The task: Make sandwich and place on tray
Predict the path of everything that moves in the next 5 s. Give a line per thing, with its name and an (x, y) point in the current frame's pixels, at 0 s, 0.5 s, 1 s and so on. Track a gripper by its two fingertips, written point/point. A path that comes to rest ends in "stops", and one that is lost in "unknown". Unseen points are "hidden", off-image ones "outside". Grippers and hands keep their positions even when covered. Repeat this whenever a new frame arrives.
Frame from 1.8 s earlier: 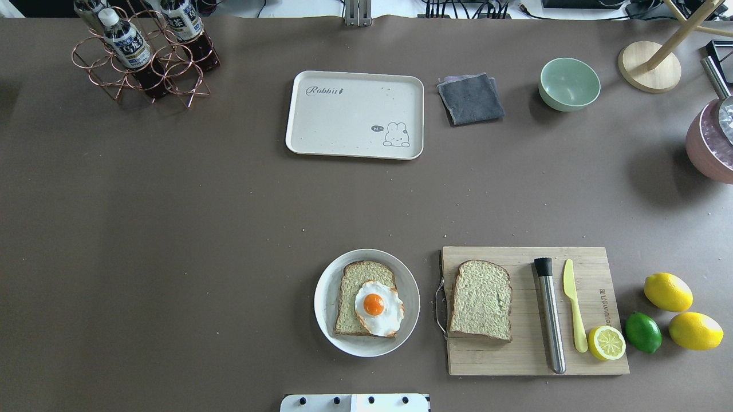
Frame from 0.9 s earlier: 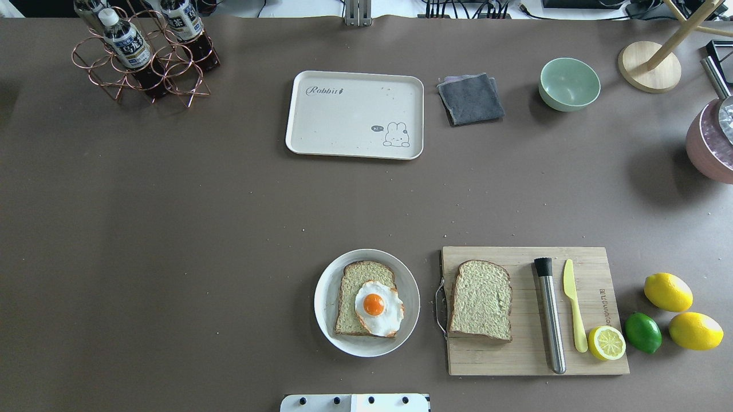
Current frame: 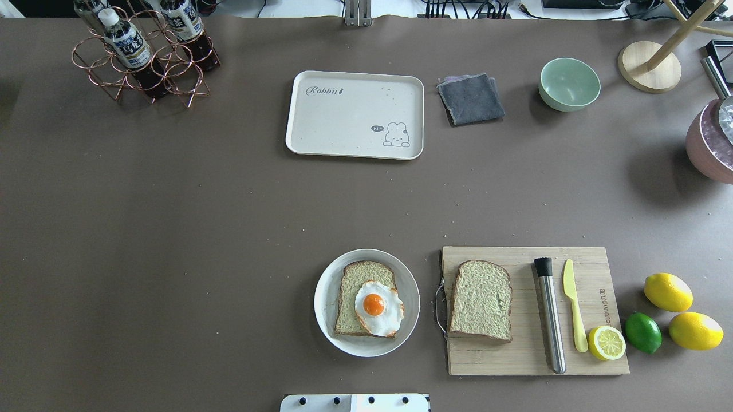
robot's left gripper: outside outside outside outside/(5, 97) (74, 124)/(115, 127) (164, 152)/(206, 149) (201, 170)/(243, 167) (206, 175)/(248, 172) stops
robot's right gripper: outside outside outside outside (679, 155)/(727, 154) (571, 209)/(616, 214) (524, 279)/(565, 286) (504, 310)/(538, 317) (493, 318)/(523, 324) (493, 322)/(520, 327) (499, 325)/(510, 327)

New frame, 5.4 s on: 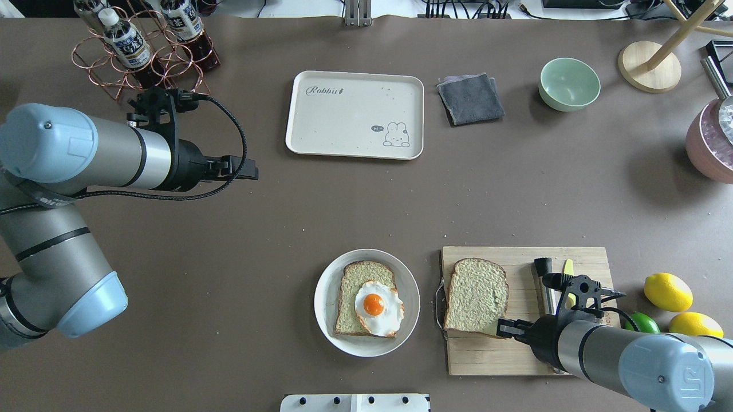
plain bread slice: (476, 298) (449, 293) (413, 292) (382, 291) (367, 290) (361, 289) (363, 292) stops
robot's left gripper: (213, 176)/(255, 173) (214, 176)/(256, 173) (216, 175)/(258, 173) (217, 176)/(259, 173) (216, 176)/(258, 174) (217, 176)/(259, 174) (221, 177)/(263, 175) (224, 178)/(266, 176) (225, 180)/(267, 178) (231, 190)/(273, 187) (244, 216)/(286, 210)
robot's right gripper: (502, 323)/(504, 323) (492, 310)/(493, 310) (440, 308)/(441, 308) (404, 315)/(405, 315) (391, 312)/(392, 312) (385, 311)/(386, 311) (386, 315)/(387, 315) (389, 319)/(390, 319) (382, 312)/(401, 312) (412, 259)/(454, 262) (491, 192)/(538, 191)

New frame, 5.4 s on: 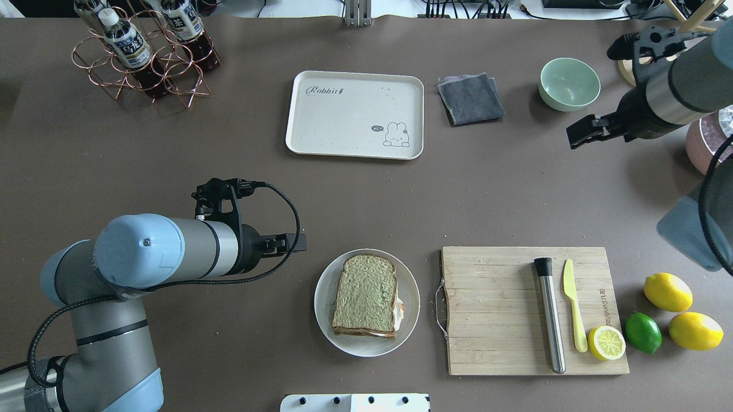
plain bread slice: (365, 294) (365, 294) (365, 294) (365, 294) (368, 293) (371, 279) (373, 244) (367, 191) (359, 133) (361, 105) (363, 97)
round white plate: (366, 302) (366, 302) (366, 302) (366, 302) (369, 302) (372, 287) (373, 252) (367, 199) (359, 141) (360, 114) (361, 105)
plain bread slice: (366, 299) (366, 299) (366, 299) (366, 299) (369, 299) (372, 284) (373, 249) (367, 197) (359, 140) (361, 113) (364, 105)
fried egg: (379, 308) (379, 308) (379, 308) (379, 308) (382, 308) (385, 293) (385, 258) (379, 205) (370, 146) (371, 119) (373, 110)
robot's left gripper: (261, 249)/(302, 244) (286, 291)/(320, 287) (306, 310)/(322, 309) (312, 307)/(325, 306) (316, 303)/(324, 302) (324, 294)/(326, 294) (322, 253)/(323, 253) (318, 204)/(319, 204) (311, 143)/(312, 142) (314, 110)/(316, 109) (319, 106)/(321, 105)
robot's right gripper: (577, 144)/(627, 137) (701, 136)/outside outside outside outside outside outside outside outside stops

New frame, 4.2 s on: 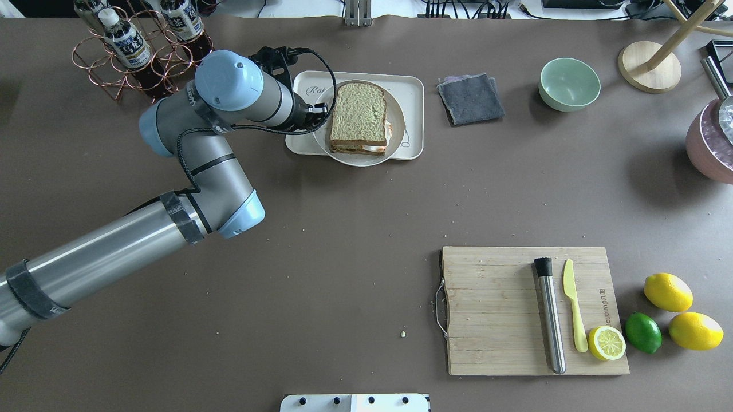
plain bread slice: (359, 114) (362, 98) stops
round white plate: (359, 124) (361, 106) stops
plain bread slice: (359, 122) (362, 106) stops
fried egg: (370, 128) (372, 112) stops
robot's left gripper: (313, 125)/(314, 125) (317, 106)/(318, 106) (314, 107)/(327, 105) (291, 105)/(329, 99) (221, 122)/(261, 120) (67, 128)/(111, 136) outside outside outside outside outside

